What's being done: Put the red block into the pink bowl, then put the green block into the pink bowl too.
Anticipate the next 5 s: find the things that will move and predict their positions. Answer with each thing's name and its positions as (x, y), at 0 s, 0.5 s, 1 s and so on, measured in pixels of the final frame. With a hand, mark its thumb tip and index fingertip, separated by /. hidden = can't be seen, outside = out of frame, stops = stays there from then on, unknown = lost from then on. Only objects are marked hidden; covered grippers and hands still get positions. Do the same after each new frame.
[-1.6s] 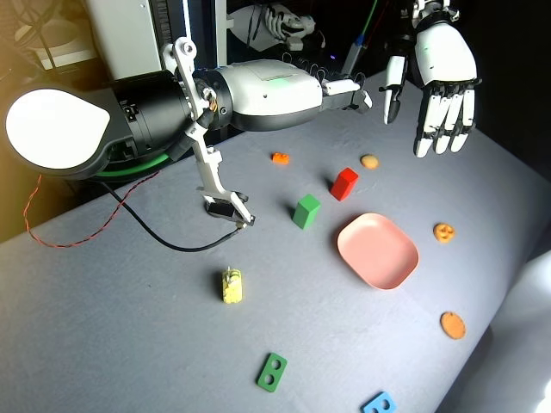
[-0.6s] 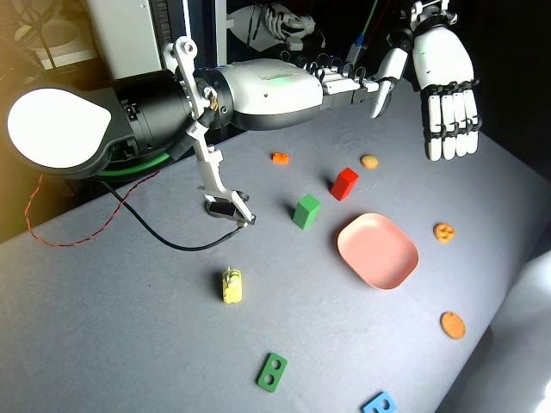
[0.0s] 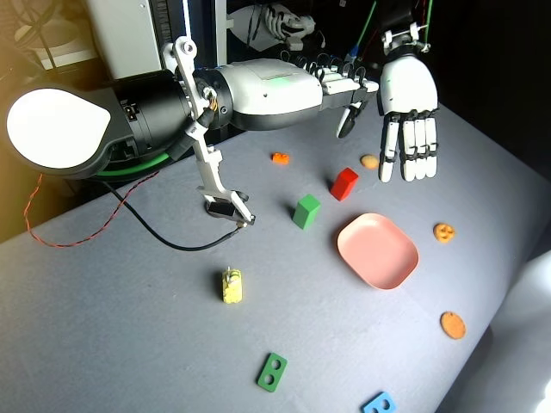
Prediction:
left robot hand: (313, 93)/(372, 87) (309, 93)/(368, 89) (305, 93)/(364, 92) (300, 109)/(363, 121) (297, 125)/(363, 146) (296, 132)/(363, 157) (294, 138)/(363, 165) stops
right robot hand: (340, 137)/(384, 181) (335, 146)/(379, 189) (330, 155)/(373, 196) (326, 160)/(367, 200) (325, 162)/(364, 202) (327, 165)/(364, 205) (329, 168)/(364, 208) (332, 171)/(361, 208) (335, 172)/(357, 204) (338, 174)/(352, 199) (340, 175)/(352, 201)

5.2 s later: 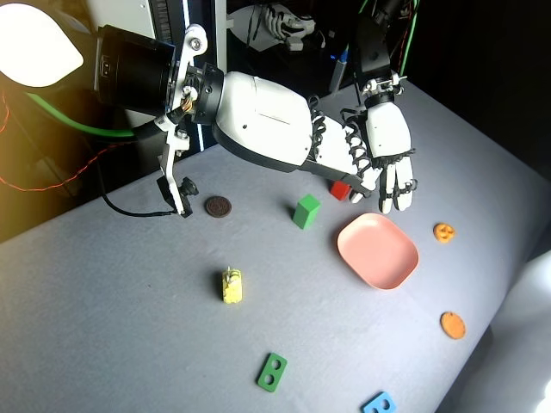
red block: (344, 184) (344, 184) (346, 182) (347, 181) (361, 195) (376, 209) (389, 221) (395, 228) (399, 232) (386, 249) (377, 261)
left robot hand: (294, 138)/(363, 165) (294, 138)/(363, 165) (294, 138)/(363, 165) (294, 138)/(363, 165) (295, 138)/(364, 165) (295, 138)/(365, 165) (295, 138)/(365, 165) (295, 138)/(365, 165) (295, 138)/(366, 165) (297, 140)/(370, 167) (294, 150)/(362, 176)
right robot hand: (340, 176)/(353, 202) (341, 176)/(356, 203) (341, 175)/(355, 199) (342, 173)/(354, 194) (355, 187)/(367, 209) (368, 201)/(381, 224) (380, 214)/(393, 237) (386, 219)/(400, 243) (388, 223)/(404, 248) (387, 212)/(409, 242) (378, 183)/(408, 220)

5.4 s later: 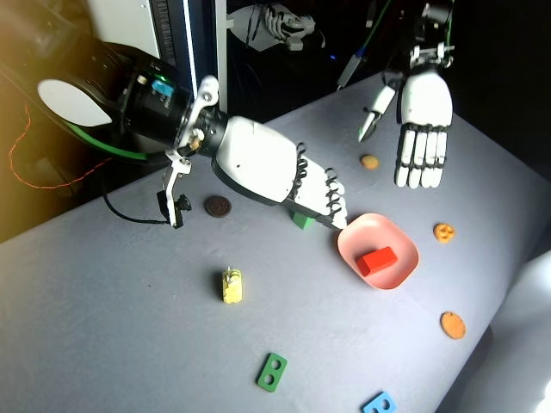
left robot hand: (286, 167)/(341, 190) (299, 163)/(360, 194) (304, 176)/(371, 211) (307, 191)/(378, 224) (305, 197)/(377, 229) (302, 200)/(367, 234) (300, 202)/(360, 236) (300, 203)/(356, 237) (300, 204)/(351, 238) (300, 205)/(343, 235) (300, 205)/(328, 225)
right robot hand: (361, 141)/(400, 185) (336, 109)/(357, 158) (334, 104)/(348, 152) (336, 104)/(349, 151) (336, 104)/(348, 151) (335, 105)/(347, 152) (335, 106)/(348, 153) (336, 107)/(350, 154) stops

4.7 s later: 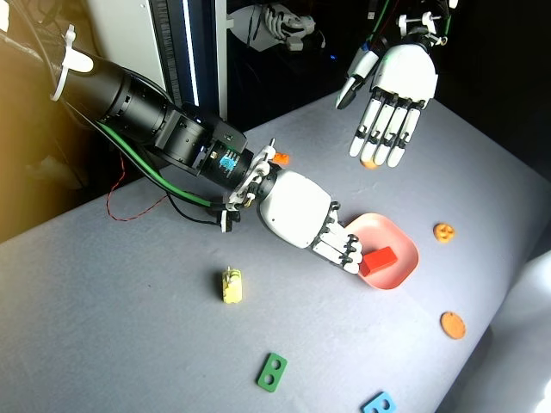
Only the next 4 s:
left robot hand: (300, 205)/(339, 232) (300, 206)/(320, 220) (313, 200)/(331, 213) (359, 191)/(378, 205) (389, 200)/(408, 214) (389, 214)/(408, 228) (389, 213)/(422, 229) (389, 213)/(437, 229) (389, 212)/(451, 230)

